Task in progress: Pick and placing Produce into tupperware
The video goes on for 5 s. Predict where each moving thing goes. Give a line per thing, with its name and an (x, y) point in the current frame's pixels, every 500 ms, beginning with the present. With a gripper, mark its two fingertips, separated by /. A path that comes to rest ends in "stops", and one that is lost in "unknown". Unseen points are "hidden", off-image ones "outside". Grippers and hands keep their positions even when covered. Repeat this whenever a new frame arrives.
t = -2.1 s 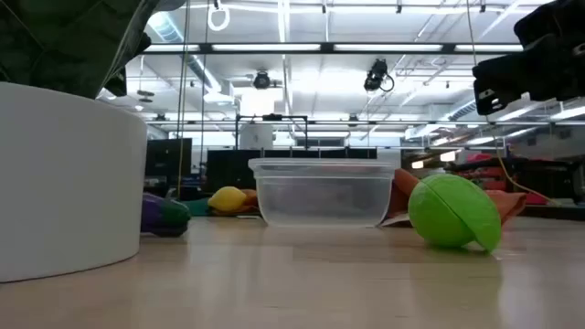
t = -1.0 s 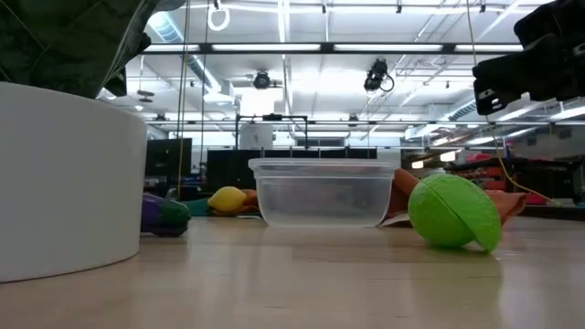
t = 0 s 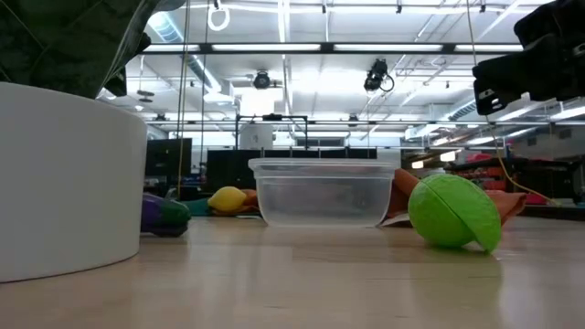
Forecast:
robot's right gripper: (476, 71)/(476, 71) (476, 71)/(476, 71) (476, 71)/(476, 71) (476, 71)/(476, 71) (476, 71)/(476, 71) (476, 71)/(476, 71) (476, 71)/(476, 71) (476, 71)/(476, 71) (476, 71)/(476, 71) (476, 71)/(476, 71) (464, 55)/(464, 55)

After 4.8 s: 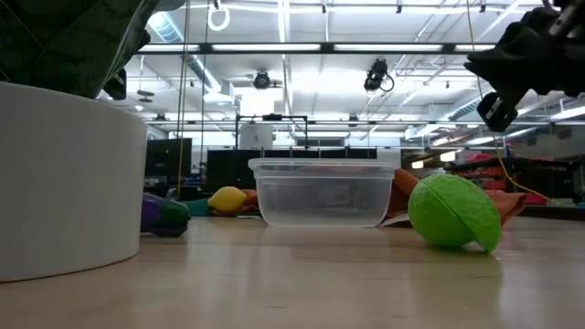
yellow toy lemon: (228, 199) (228, 199) (228, 199) (228, 199) (220, 201) (189, 203) (144, 202) hidden hidden hidden hidden
robot's left gripper: (149, 42)/(147, 39) (151, 44)/(151, 43) (153, 47)/(152, 44) (158, 56)/(157, 52) (155, 38)/(155, 34) (152, 17)/(151, 14) (161, 16)/(161, 12) (180, 29)/(180, 27) (199, 56)/(199, 54) (228, 75)/(229, 73) (222, 78)/(223, 76)
robot's right gripper: (466, 62)/(466, 62) (454, 62)/(454, 62) (449, 60)/(449, 60) (447, 46)/(447, 46) (444, 46)/(444, 46) (422, 35)/(422, 35) (420, 10)/(421, 10) (427, 5)/(427, 5) (434, 17)/(434, 18) (466, 63)/(467, 63) (460, 98)/(461, 98)

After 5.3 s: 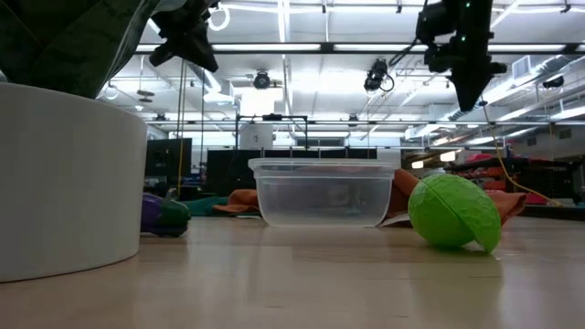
robot's right gripper: (464, 114)/(465, 114) (468, 139)/(473, 139) (486, 177)/(506, 174) (467, 191)/(500, 186) (468, 196)/(504, 189) (469, 207)/(506, 198) (470, 217)/(504, 207) (472, 216)/(500, 209) (474, 215)/(497, 209) (468, 204)/(490, 200) (454, 161)/(477, 165)

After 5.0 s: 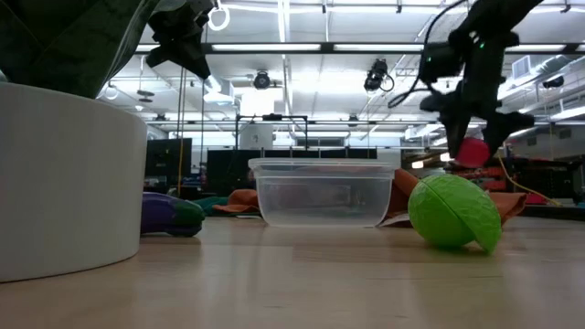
red toy apple: (473, 153) (424, 127) (376, 102) (341, 102) (336, 119) (330, 129) (342, 159) (342, 177) (340, 189) (338, 194) (337, 200)
robot's left gripper: (206, 80)/(208, 78) (206, 80)/(208, 78) (193, 71)/(195, 70) (170, 62)/(171, 61) stops
robot's right gripper: (455, 158)/(478, 163) (435, 128)/(454, 139) (363, 99)/(376, 113) (335, 108)/(342, 121) (336, 125)/(333, 129) (331, 141)/(328, 143) (347, 173)/(341, 171) (342, 192)/(338, 189) (336, 200)/(335, 195) (338, 209)/(339, 204) (335, 194)/(338, 191)

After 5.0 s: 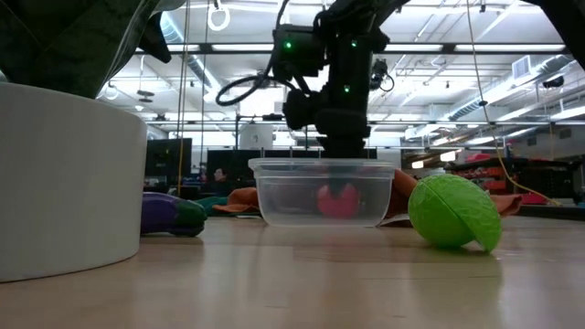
robot's left gripper: (167, 65)/(169, 63) (166, 65)/(168, 63) (153, 70)/(155, 68) (142, 75)/(144, 72) (78, 140)/(81, 135) (67, 157)/(63, 151) (53, 166)/(60, 160) (42, 187)/(50, 189) (35, 195)/(30, 198) (33, 208)/(25, 215) (35, 212)/(29, 218)
robot's right gripper: (335, 194)/(338, 191) (335, 143)/(338, 146) (369, 106)/(371, 107) (423, 106)/(437, 107) (398, 107)/(412, 113) (397, 106)/(409, 112) (395, 104)/(408, 112) (389, 100)/(404, 110) (384, 91)/(397, 104) stops

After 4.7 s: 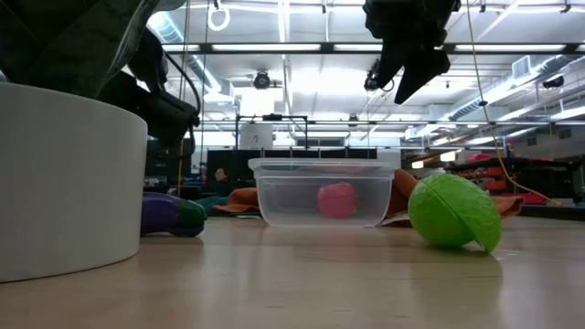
green toy lime: hidden hidden hidden (179, 111) (226, 98) (285, 81) (307, 89) (306, 115) (304, 141) (300, 159) (296, 177)
robot's left gripper: (35, 211)/(28, 218) (34, 211)/(29, 217) (60, 200)/(57, 203) (166, 137)/(172, 132) (236, 85)/(244, 65) (293, 74)/(301, 50) (320, 128)/(328, 112) (314, 148)/(319, 141) (307, 151)/(310, 147) (302, 172)/(303, 170) (298, 192)/(299, 194)
robot's right gripper: (381, 89)/(395, 103) (380, 89)/(395, 103) (380, 89)/(395, 103) (385, 89)/(399, 102) (415, 63)/(431, 76) (432, 44)/(447, 61) (438, 47)/(452, 62) stops

